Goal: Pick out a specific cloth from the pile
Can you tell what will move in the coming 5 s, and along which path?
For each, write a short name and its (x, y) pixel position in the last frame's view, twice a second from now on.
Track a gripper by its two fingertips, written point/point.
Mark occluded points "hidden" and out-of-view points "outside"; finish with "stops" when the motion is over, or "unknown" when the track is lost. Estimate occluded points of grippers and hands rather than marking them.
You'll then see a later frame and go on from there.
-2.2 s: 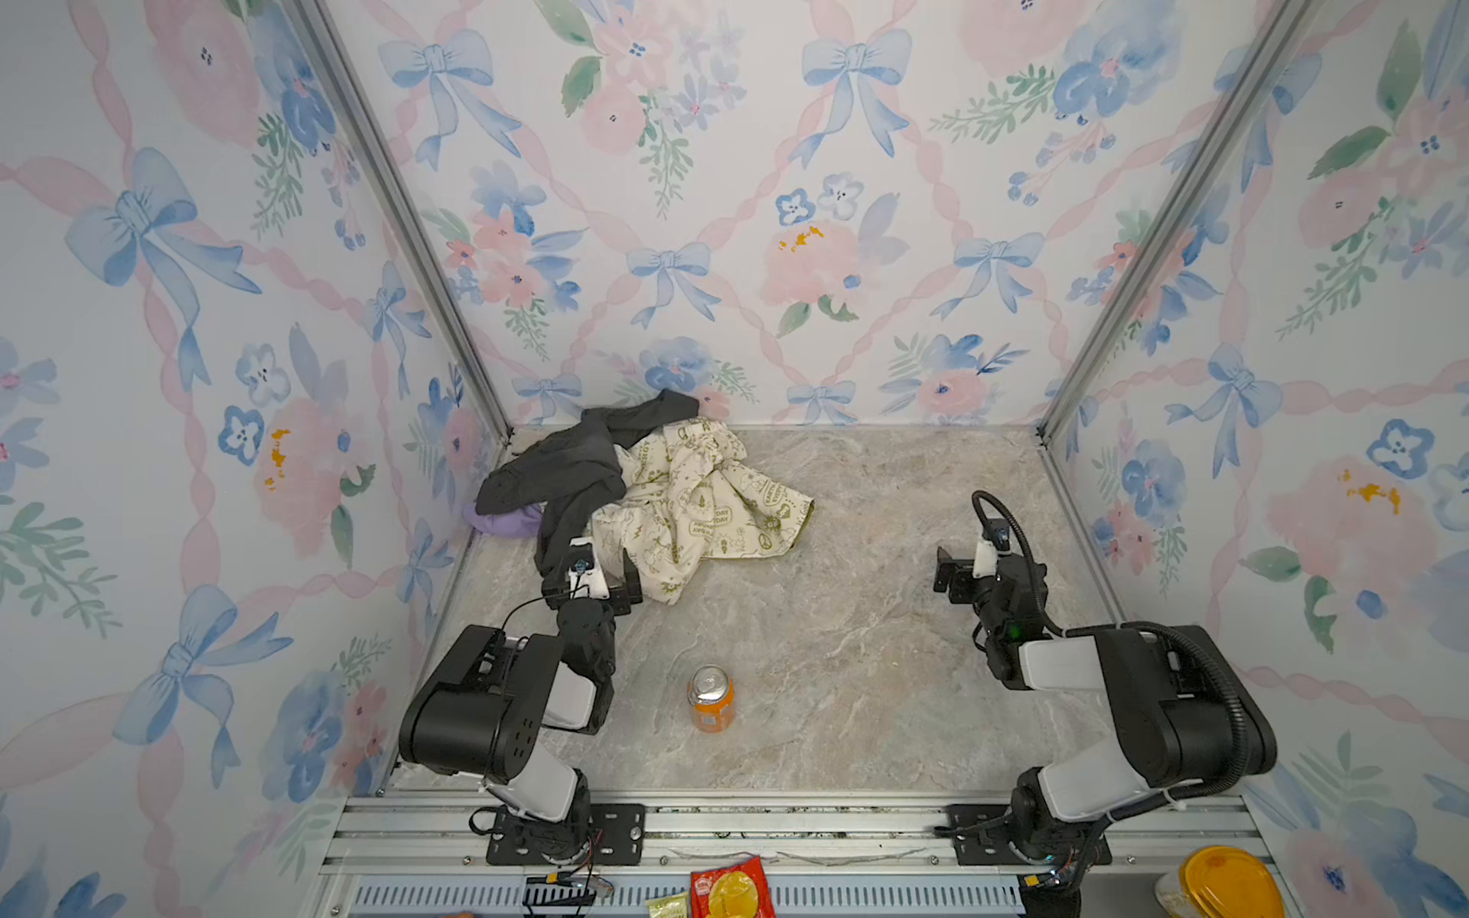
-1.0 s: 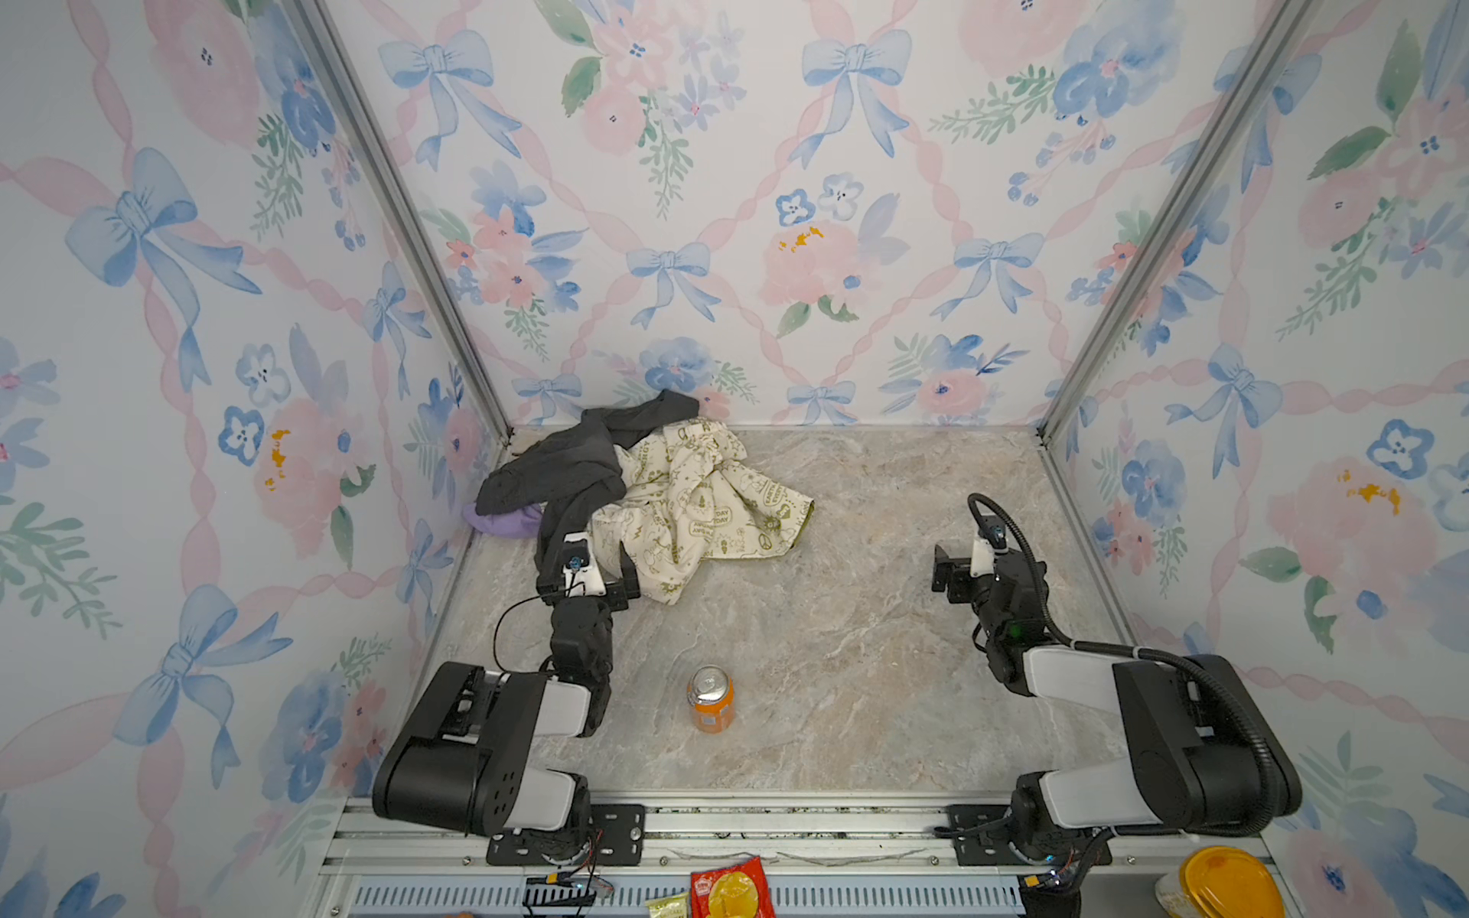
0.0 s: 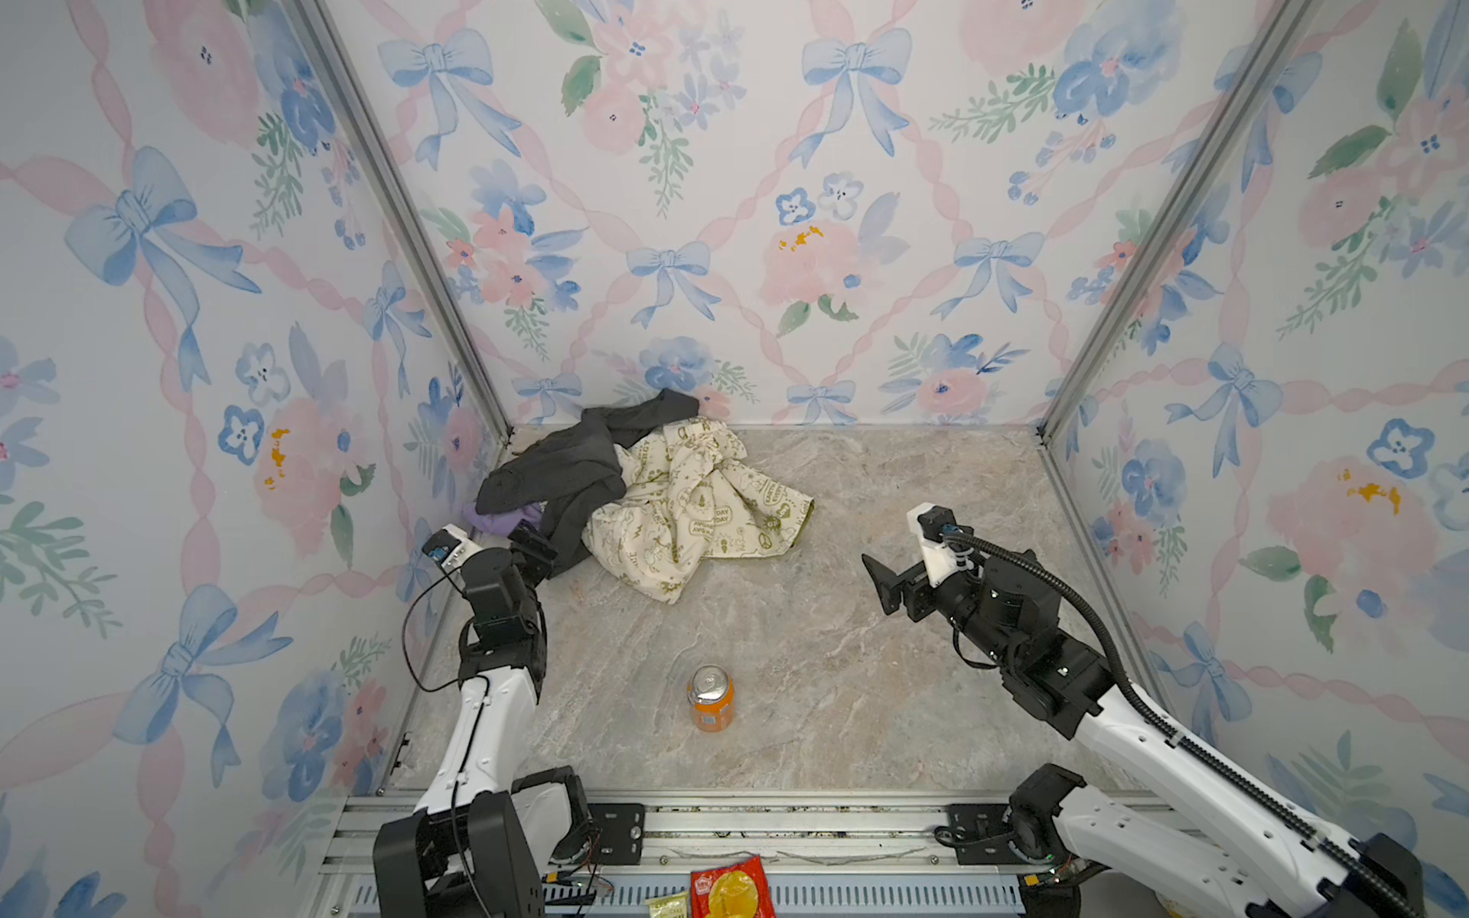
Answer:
purple cloth: (523, 509) (523, 509) (523, 509) (523, 509) (526, 507) (529, 503) (533, 496) (525, 464) (577, 490) (625, 515) (638, 521)
left gripper: (510, 526)/(551, 542) (506, 509)/(539, 522) (508, 502)/(538, 519) (513, 500)/(539, 517) (518, 497)/(534, 508) (523, 480)/(532, 487) (531, 446)/(540, 453) (573, 396)/(582, 404) (672, 404)/(678, 415) (770, 481)/(780, 464) (781, 543)/(802, 505)

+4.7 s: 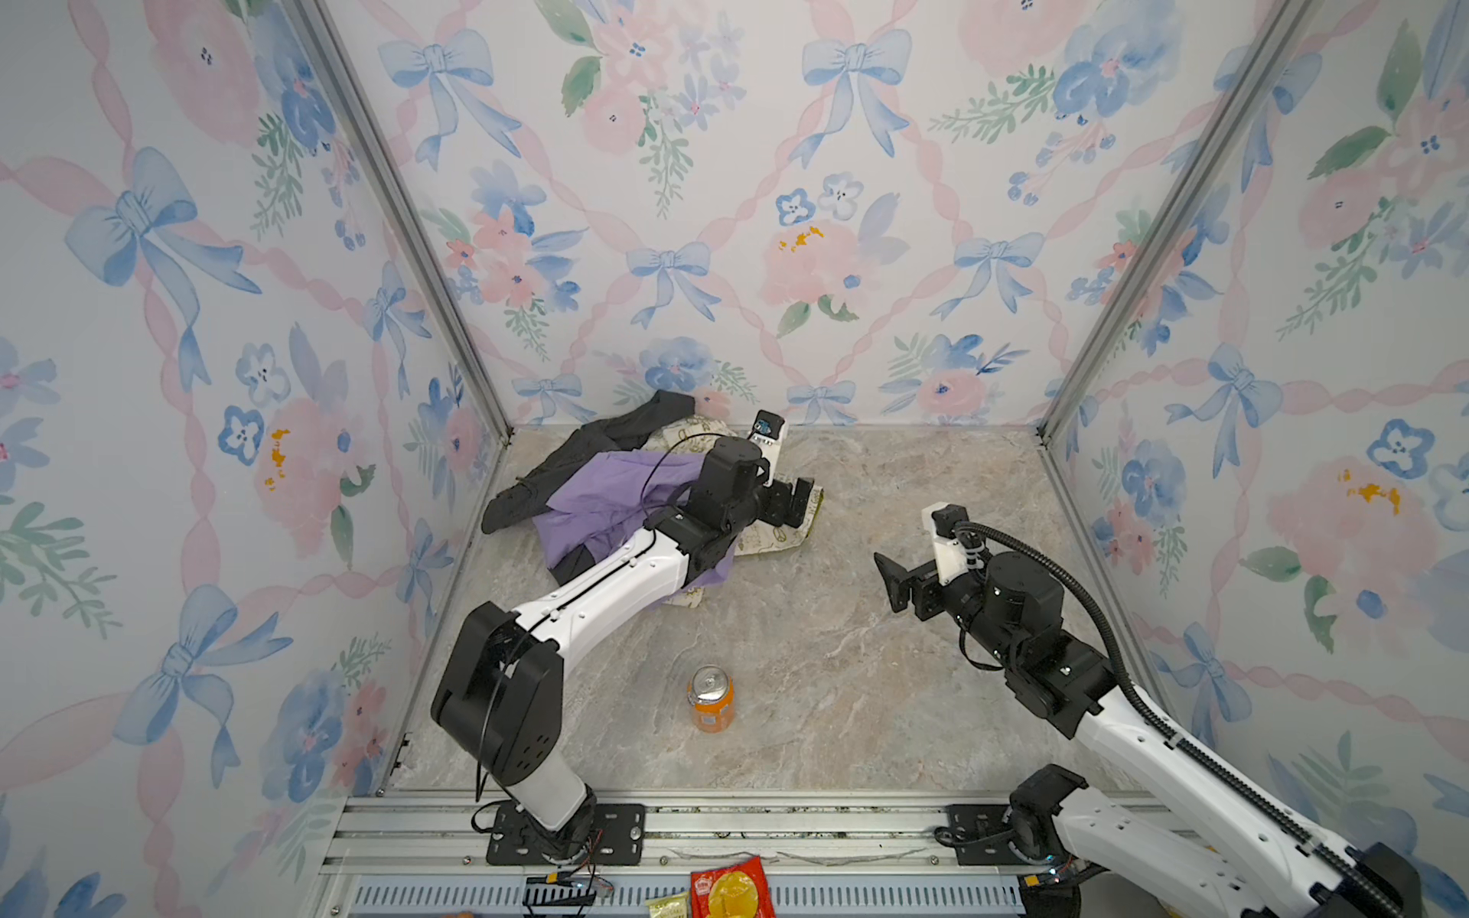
purple cloth: (631, 512) (642, 526) (652, 532) (661, 535) (659, 535) (660, 536) (667, 533) (712, 506) (840, 475) (980, 399) (941, 429)
left gripper: (801, 519)/(815, 482) (768, 559)/(793, 520) (713, 568)/(750, 541) (650, 567)/(700, 555) (633, 574)/(694, 572) (626, 574)/(690, 574) stops
right gripper: (874, 553)/(925, 542) (860, 548)/(909, 536) (814, 545)/(859, 532) (757, 544)/(796, 528) (711, 530)/(743, 514) (709, 508)/(728, 500) (720, 473)/(729, 470) (803, 387)/(810, 382) (917, 325)/(924, 319) (1021, 236)/(1028, 230) (985, 285)/(992, 278)

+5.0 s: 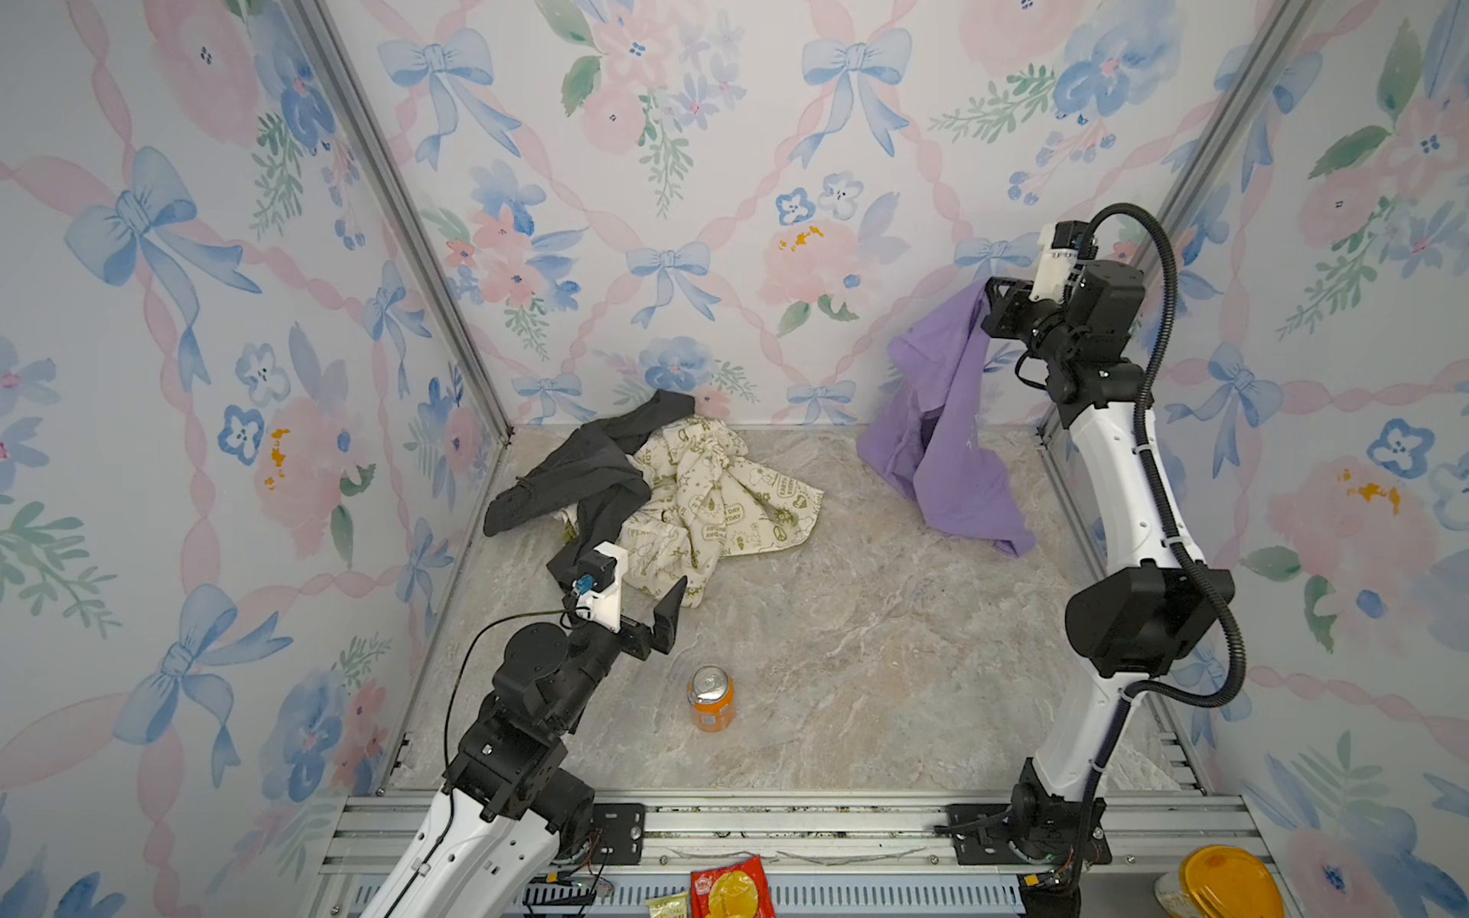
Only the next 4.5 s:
purple cloth: (941, 429) (948, 454) (957, 500) (964, 526) stops
left gripper: (620, 574)/(686, 576) (620, 574)/(686, 576) (620, 574)/(686, 576) (617, 572)/(684, 574) (583, 549)/(654, 549) (555, 562)/(627, 560) (528, 578)/(599, 571) (546, 565)/(620, 558) (553, 554)/(625, 551) (558, 546)/(629, 546)
right gripper: (985, 285)/(992, 278) (1019, 374)/(1026, 367) (1040, 468)/(1049, 461) (1040, 489)/(1082, 489) (969, 496)/(1024, 496) (950, 549)/(1005, 546) (950, 560)/(1005, 558) (936, 555)/(992, 553) stops

